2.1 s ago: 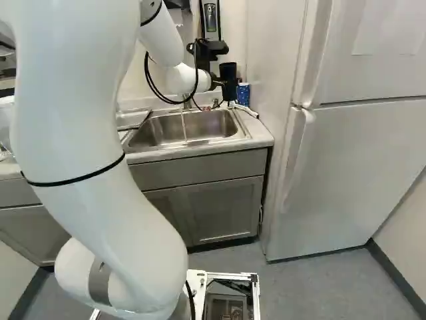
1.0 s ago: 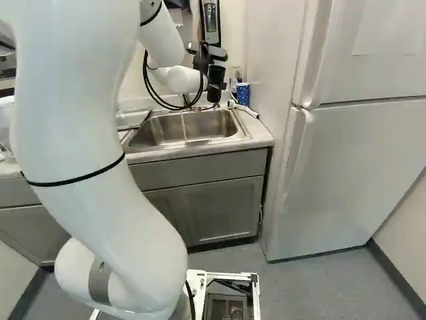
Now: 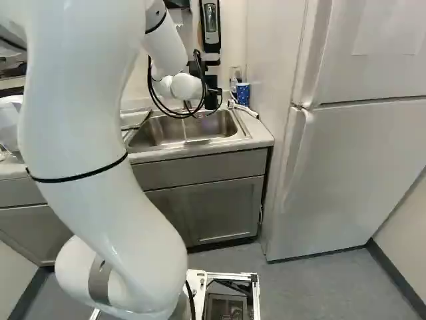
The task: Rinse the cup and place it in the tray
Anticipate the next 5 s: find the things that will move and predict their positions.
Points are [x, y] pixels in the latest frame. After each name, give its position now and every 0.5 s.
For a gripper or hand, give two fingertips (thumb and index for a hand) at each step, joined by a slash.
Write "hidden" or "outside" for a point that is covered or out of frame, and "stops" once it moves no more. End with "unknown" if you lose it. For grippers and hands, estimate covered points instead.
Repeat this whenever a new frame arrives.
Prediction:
black cup: [210, 92] [210, 99] [208, 104] [204, 108] [199, 111] [194, 111] [187, 111] [184, 112] [181, 112] stops
black robot gripper: [203, 89]/[220, 91] [202, 97]/[219, 97] [200, 102]/[217, 102] [197, 106]/[213, 106] [191, 109]/[208, 109] [186, 109]/[202, 109] [179, 109]/[196, 109] [176, 110]/[193, 110] [173, 111]/[190, 110] stops

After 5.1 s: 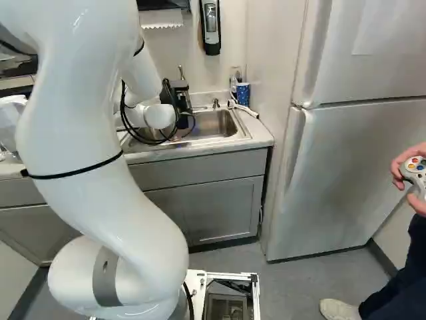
black cup: [180, 112] [180, 112] [180, 112] [180, 112] [180, 112] [180, 112] [180, 112] [180, 112] [176, 113] [167, 112] [159, 108]
black robot gripper: [172, 111]/[190, 110] [172, 111]/[190, 110] [172, 111]/[190, 110] [172, 111]/[190, 110] [172, 111]/[190, 110] [172, 111]/[190, 110] [172, 111]/[190, 110] [172, 111]/[190, 110] [168, 111]/[185, 111] [159, 111]/[176, 110] [151, 107]/[168, 106]
human hand: [421, 152]/[399, 179] [423, 172]/[409, 201] [425, 211]/[424, 234] [425, 212]/[424, 233] [425, 213]/[425, 233] [425, 210]/[424, 226] [425, 204]/[424, 224] [425, 195]/[421, 216] [425, 192]/[422, 215] [424, 190]/[421, 213] [424, 188]/[423, 210]

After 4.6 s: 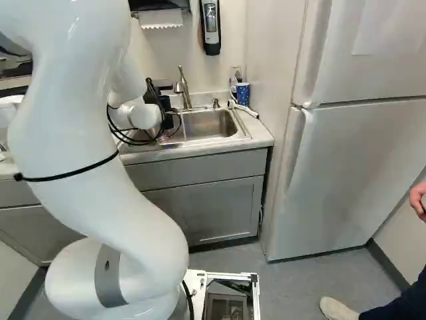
black cup: [164, 112] [158, 107] [151, 102] [143, 97] [138, 93] stops
black robot gripper: [156, 111]/[174, 110] [149, 105]/[167, 105] [142, 100]/[160, 100] [135, 95]/[153, 94] [130, 91]/[148, 91] [129, 89]/[147, 93] [130, 88]/[146, 96] [131, 86]/[144, 98] [133, 85]/[143, 99] [135, 84]/[141, 100] [137, 83]/[139, 101]
human hand: [424, 189]/[421, 213] [424, 188]/[423, 209] [425, 187]/[424, 206] [425, 190]/[424, 211] [425, 193]/[424, 214] [425, 192]/[425, 213] [425, 192]/[424, 212] [425, 202]/[424, 222] [425, 209]/[425, 226] [425, 208]/[425, 225] [425, 205]/[424, 223]

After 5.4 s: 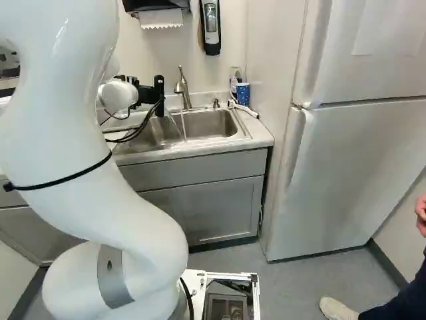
black robot gripper: [138, 83]/[137, 101] [140, 84]/[135, 101] [139, 84]/[136, 101] [137, 83]/[138, 101] [135, 84]/[140, 100] [133, 85]/[142, 99] [131, 86]/[144, 98] [130, 87]/[146, 96] [128, 89]/[146, 94] [126, 90]/[144, 92] [124, 91]/[142, 91]
human hand: [425, 202]/[424, 220] [425, 196]/[423, 217] [425, 200]/[424, 221] [425, 201]/[425, 219] [425, 202]/[425, 218] [425, 201]/[425, 218] [425, 201]/[425, 219] [425, 202]/[425, 219] [425, 201]/[425, 216] [425, 195]/[424, 213] [425, 190]/[423, 211]

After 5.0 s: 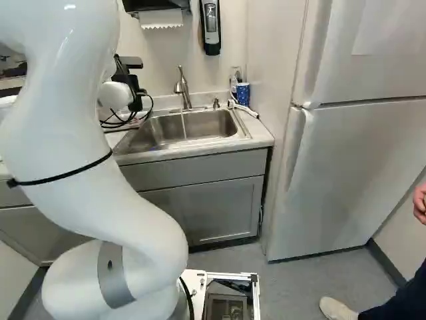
black cup: [133, 93] [130, 96] [127, 99] [125, 103] [126, 106] stops
black robot gripper: [124, 91]/[142, 91] [121, 94]/[139, 93] [118, 98]/[136, 96] [117, 102]/[135, 100] [117, 105]/[135, 103] [117, 106]/[135, 104] [116, 106]/[136, 105] [111, 103]/[138, 101] [107, 99]/[141, 97] [104, 94]/[140, 92] [101, 87]/[138, 85]
human hand: [425, 190]/[423, 211] [425, 190]/[423, 210] [425, 190]/[423, 210] [425, 192]/[424, 212] [425, 194]/[425, 213] [425, 196]/[425, 214] [425, 198]/[425, 215] [424, 179]/[420, 198] [424, 160]/[415, 180] [424, 159]/[417, 178] [425, 163]/[422, 180]

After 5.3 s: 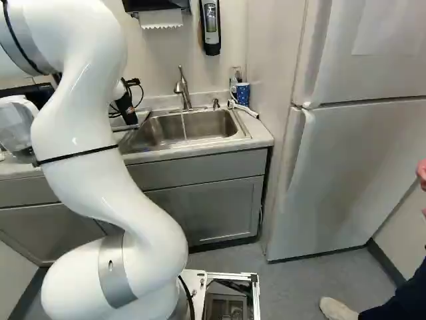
black robot gripper: [100, 83]/[136, 81] [103, 82]/[140, 80] [107, 80]/[143, 78] [116, 78]/[152, 76] [125, 74]/[162, 72] [134, 66]/[171, 64] [141, 58]/[178, 56] [142, 53]/[179, 51] [143, 56]/[180, 54] [144, 60]/[181, 58] [144, 62]/[181, 60]

